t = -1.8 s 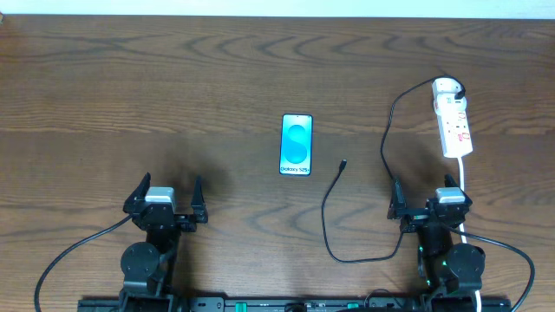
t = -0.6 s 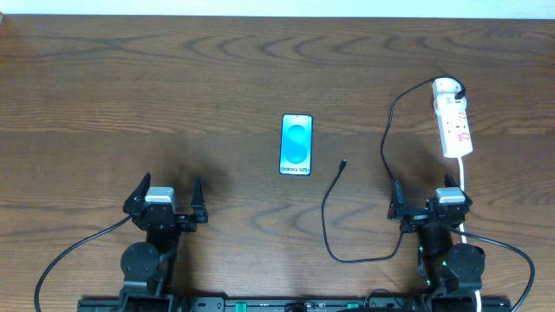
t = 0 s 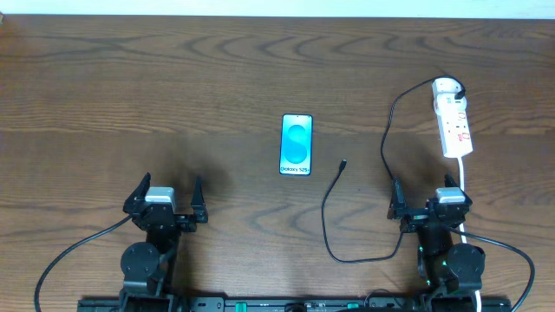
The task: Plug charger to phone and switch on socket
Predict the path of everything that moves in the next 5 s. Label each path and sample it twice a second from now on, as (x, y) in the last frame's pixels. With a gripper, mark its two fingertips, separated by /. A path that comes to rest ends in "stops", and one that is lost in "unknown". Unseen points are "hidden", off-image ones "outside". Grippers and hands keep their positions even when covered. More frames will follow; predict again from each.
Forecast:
robot's left gripper: (151, 176)/(197, 178) (151, 176)/(197, 178) (151, 176)/(197, 178) (150, 176)/(197, 178) (163, 162)/(210, 174) (161, 153)/(210, 159) (236, 123)/(264, 131) (243, 144)/(288, 140) (269, 126)/(313, 128) (278, 133)/(318, 132) (280, 137)/(318, 138)

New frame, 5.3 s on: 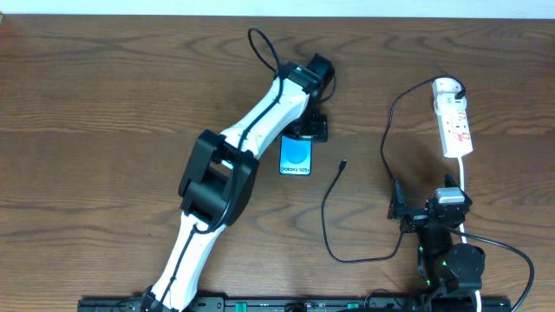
blue-screen smartphone: (296, 145) (296, 145) (297, 145) (297, 145) (296, 145) (296, 145) (294, 146) (296, 146) (310, 138) (319, 115) (299, 105)
robot's left gripper: (277, 138)/(315, 140) (282, 144)/(319, 147) (282, 144)/(318, 147) (282, 143)/(316, 146) (280, 142)/(312, 144) (280, 142)/(312, 144) (282, 143)/(311, 145) (280, 146)/(309, 147) (304, 137)/(332, 130) (312, 122)/(327, 96) (294, 117)/(303, 82)

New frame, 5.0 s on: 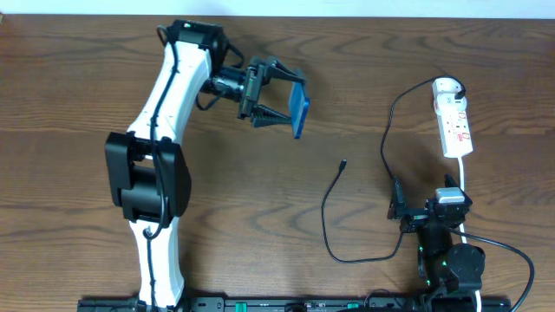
blue-screen smartphone: (299, 105) (287, 98) (274, 90) (266, 86) (266, 86) (266, 86) (266, 86) (267, 86) (266, 85) (263, 80) (263, 79)
robot's left gripper: (294, 117)/(303, 82) (281, 108)/(289, 72) (263, 99)/(267, 61) (263, 99)/(268, 61) (263, 99)/(268, 61) (264, 99)/(268, 61) (264, 99)/(268, 61) (264, 99)/(268, 61) (263, 100)/(268, 62) (259, 94)/(267, 59) (259, 94)/(267, 57)
robot's right gripper: (395, 177)/(443, 173) (395, 177)/(443, 173) (395, 177)/(443, 173) (395, 177)/(443, 173) (386, 178)/(433, 169) (381, 198)/(421, 163) (353, 150)/(377, 113) (283, 149)/(313, 124) (246, 102)/(291, 91) (249, 94)/(287, 89) (258, 91)/(279, 90)

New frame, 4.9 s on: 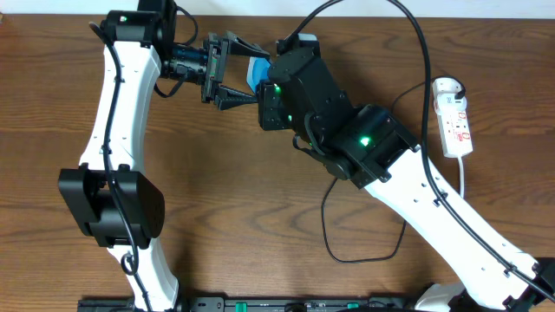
blue-screen smartphone: (263, 79) (263, 79) (271, 73) (290, 60) (289, 60) (274, 64) (266, 67) (267, 67) (268, 66) (260, 68) (247, 75)
robot's left gripper: (259, 94)/(267, 58) (260, 94)/(267, 57) (259, 94)/(267, 55) (260, 98)/(268, 50) (261, 93)/(268, 50) (263, 85)/(267, 50) (265, 78)/(268, 49) (266, 69)/(267, 58) (267, 66)/(267, 64) (259, 67)/(260, 65) (243, 76)/(244, 75)
robot's right gripper: (256, 92)/(281, 91) (263, 89)/(274, 89) (268, 88)/(268, 88) (290, 73)/(290, 73) (289, 72)/(289, 72) (277, 72)/(277, 72) (269, 76)/(269, 76) (269, 74)/(269, 74) (271, 57)/(275, 82) (353, 59)/(375, 109) (369, 125)/(412, 150)

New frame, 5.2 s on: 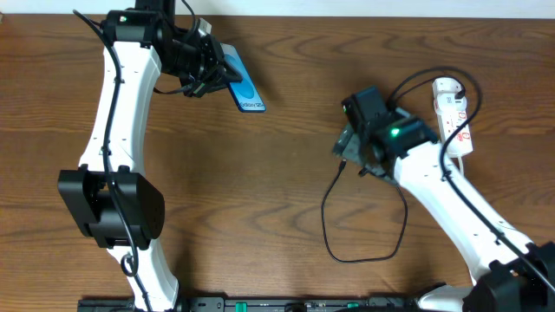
blue-screen smartphone: (241, 79) (239, 81) (239, 82) (239, 82) (239, 82) (239, 82) (239, 82) (239, 82) (248, 74) (277, 53) (304, 41)
black charging cable: (382, 172) (382, 172) (382, 172) (382, 172) (382, 172) (382, 172) (382, 172) (382, 172) (381, 171) (374, 168) (369, 163)
robot's left gripper: (238, 79)/(239, 78) (236, 82)/(237, 81) (236, 82)/(237, 81) (236, 83)/(237, 82) (236, 83)/(237, 82) (236, 83)/(237, 82) (236, 83)/(237, 82) (236, 83)/(237, 82) (237, 83)/(238, 82) (275, 53)/(275, 52) (321, 39)/(321, 39)
robot's right gripper: (346, 145)/(385, 166) (333, 160)/(361, 171) (330, 160)/(357, 173) (332, 164)/(352, 174) (336, 165)/(353, 173) (335, 165)/(351, 173) (339, 167)/(348, 171) (340, 168)/(346, 171) (342, 169)/(342, 169) (322, 144)/(322, 144) (313, 150)/(313, 150)

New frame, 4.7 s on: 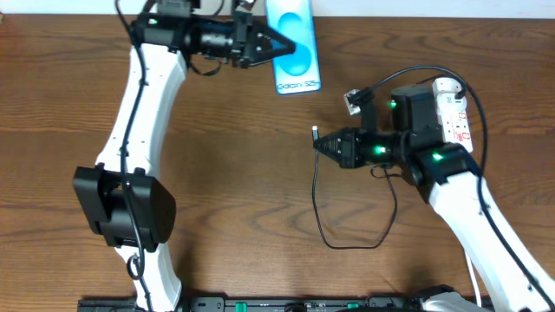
blue-screen smartphone: (293, 43) (312, 39) (334, 40) (339, 42) (340, 43) stops
black charging cable: (369, 166) (369, 162) (368, 158) (367, 154) stops
robot's left gripper: (296, 47)/(296, 46) (324, 38)/(324, 37) (335, 41)/(336, 41) (340, 43)/(340, 43) (341, 45)/(341, 45) stops
robot's right gripper: (315, 144)/(315, 144) (318, 146)/(318, 146) (331, 134)/(331, 134) (337, 119)/(337, 119) stops

